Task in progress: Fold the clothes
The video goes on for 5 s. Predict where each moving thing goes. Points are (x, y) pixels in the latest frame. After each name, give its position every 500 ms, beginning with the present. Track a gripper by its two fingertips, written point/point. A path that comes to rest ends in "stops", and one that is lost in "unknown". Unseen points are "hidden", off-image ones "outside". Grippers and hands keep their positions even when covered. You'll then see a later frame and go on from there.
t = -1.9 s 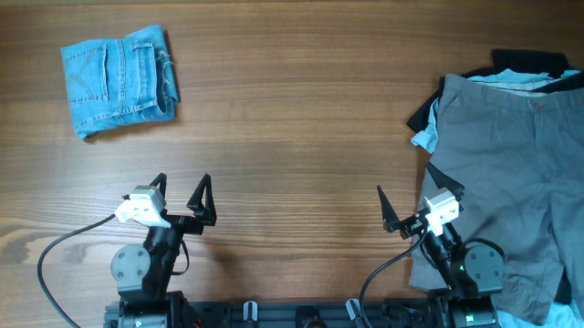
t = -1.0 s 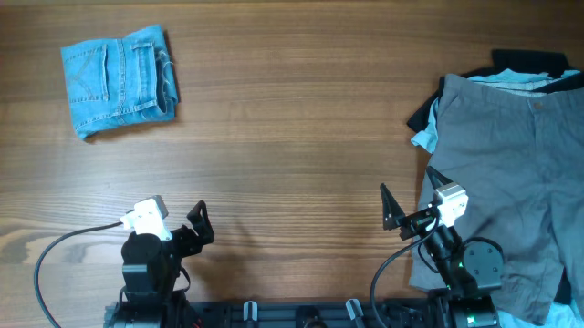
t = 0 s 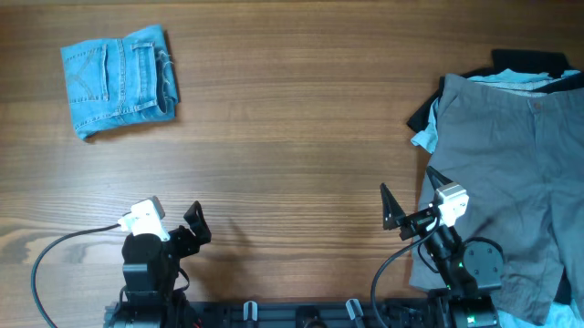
grey shorts: (511, 190) (511, 190) (511, 190) (511, 190) (511, 190) (520, 190) (514, 190) (475, 186) (415, 179) (354, 173) (310, 159)
robot's left gripper: (157, 218)/(197, 204) (136, 165)/(180, 158) (138, 139)/(185, 120) (182, 129)/(224, 116) (188, 125)/(232, 118) (186, 124)/(230, 117) (186, 125)/(230, 118) (186, 124)/(230, 117) (186, 123)/(230, 116) (103, 93)/(152, 76) (265, 111)/(265, 112)
robot's right gripper: (383, 188)/(427, 171) (380, 188)/(424, 166) (379, 113)/(426, 101) (445, 75)/(468, 86) (445, 105)/(447, 106) (509, 63)/(519, 67) (452, 99)/(478, 107) (473, 106)/(479, 108) (462, 48)/(463, 48) (219, 168)/(240, 146) (373, 68)/(409, 69)

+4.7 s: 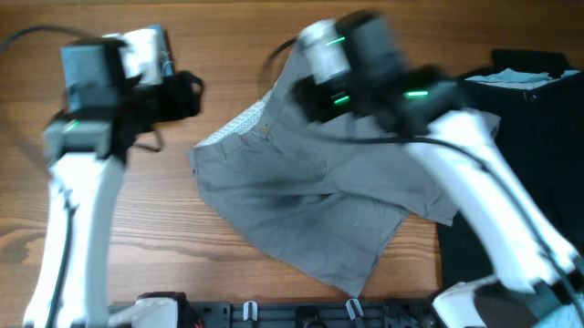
grey shorts: (330, 170) (297, 152) (261, 136) (228, 130) (228, 130) (246, 127) stops
folded blue denim shorts: (120, 81) (120, 81) (108, 80) (74, 77) stops
robot's left gripper: (172, 89)/(205, 85) (275, 126)/(275, 126) (163, 101)/(163, 101) (175, 118)/(185, 114) (174, 108)/(193, 102) (173, 119)/(196, 112) (131, 125)/(175, 113) (88, 149)/(126, 126) (93, 154)/(131, 130) stops
robot's right gripper: (294, 96)/(324, 84) (376, 70)/(412, 73) (364, 88)/(398, 92) (337, 62)/(363, 65) (349, 37)/(349, 37) (396, 30)/(422, 42) (325, 130)/(359, 130) (304, 240)/(328, 234) (290, 249)/(308, 245) (279, 226)/(305, 230) (301, 230)/(313, 233)

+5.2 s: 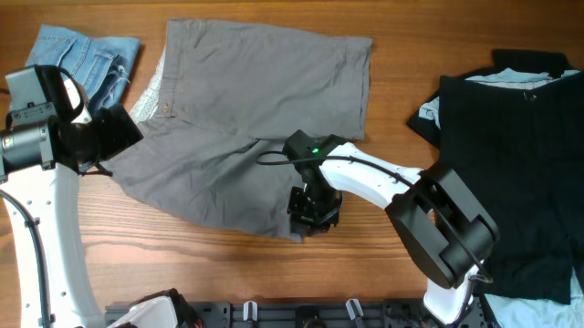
grey shorts: (246, 127) (246, 127) (246, 127) (246, 127) (246, 127) (256, 126) (265, 125) stops
robot's left gripper: (93, 153)/(134, 128) (93, 153)/(134, 128) (106, 170)/(145, 145) (108, 167)/(148, 142) (107, 164)/(148, 139) (106, 162)/(147, 137) (128, 189)/(166, 164) (147, 140)/(172, 128) (174, 134)/(196, 126) (182, 124)/(199, 120) (193, 110)/(193, 110)
robot's right gripper: (295, 228)/(308, 232) (313, 231)/(313, 231) (326, 193)/(357, 202) (294, 223)/(310, 229) (287, 227)/(301, 232) (313, 224)/(314, 224) (361, 204)/(361, 204) (359, 203)/(362, 203) (362, 124)/(386, 136) (356, 118)/(380, 127) (362, 118)/(384, 126)

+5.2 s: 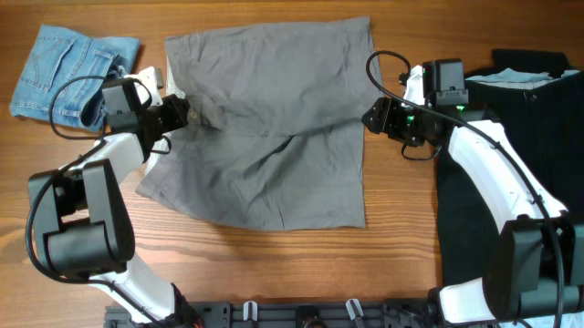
grey shorts: (265, 127) (265, 127) (265, 127) (256, 126) (248, 125) (241, 125) (240, 125) (255, 123) stops
robot's left gripper: (187, 104)/(189, 103) (145, 101)/(145, 100) (179, 107)/(200, 102) (173, 94)/(173, 94) (147, 96)/(147, 96) (147, 103)/(147, 103) (148, 103)/(148, 103) (142, 95)/(148, 91) (120, 123)/(140, 104) (127, 196)/(149, 171) (129, 206)/(153, 181)
robot's right gripper: (365, 118)/(387, 125) (368, 118)/(391, 126) (368, 121)/(391, 129) (370, 121)/(393, 129) (371, 120)/(396, 129) (335, 135)/(360, 136) (334, 136)/(334, 136) (372, 144)/(381, 146) (378, 141)/(404, 146) (364, 218)/(386, 228) (352, 227)/(352, 227)

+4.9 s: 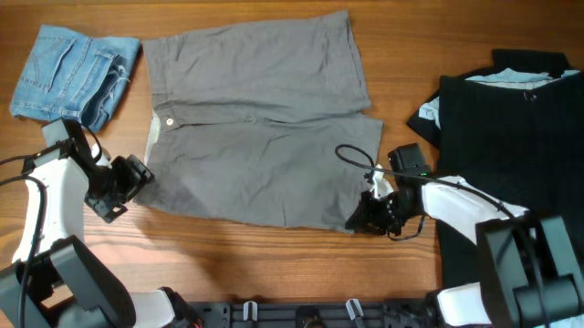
grey shorts: (258, 123) (261, 119) (262, 122) (256, 124) (250, 127) (248, 128) (262, 130) (281, 134) (281, 134) (276, 138) (306, 132)
robot's left gripper: (129, 206)/(154, 180) (137, 212)/(164, 184) (160, 206)/(160, 206) (117, 175)/(117, 175) (94, 164)/(94, 164) (112, 150)/(141, 120) (127, 176)/(157, 152) (140, 159)/(174, 140) (183, 146)/(187, 145) (167, 139)/(168, 139) (229, 105)/(230, 104)
robot's right gripper: (349, 224)/(350, 224) (359, 202)/(360, 202) (364, 204)/(365, 205) (390, 153)/(391, 154) (371, 99)/(372, 99) (346, 81)/(381, 85) (348, 143)/(354, 143) (386, 159)/(409, 163) (362, 120)/(393, 122) (362, 162)/(363, 162) (354, 150)/(369, 152)

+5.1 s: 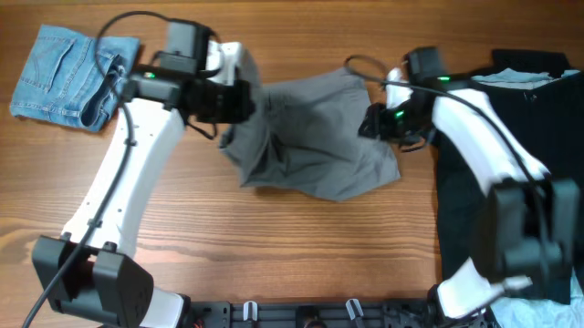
grey shorts: (312, 131) (326, 135) (331, 137) (330, 137) (328, 131) (328, 118) (333, 112) (329, 114) (317, 120) (222, 48) (100, 66)
robot's left gripper: (253, 106)/(254, 106) (336, 110)/(339, 111) (346, 133)/(370, 134) (296, 134)/(296, 134) (288, 176)/(291, 176) (249, 79)/(257, 76) (270, 137)/(303, 123) (308, 138)/(331, 116) (302, 128)/(306, 125) (203, 30)/(204, 29) (59, 64)/(62, 57)
robot's right gripper: (362, 131)/(383, 134) (400, 115)/(421, 127) (399, 115)/(420, 125) (361, 170)/(361, 170) (363, 163)/(364, 163) (365, 118)/(367, 118) (369, 118)/(370, 118) (367, 119)/(368, 119) (357, 135)/(358, 135) (366, 121)/(367, 121) (367, 126)/(367, 126)

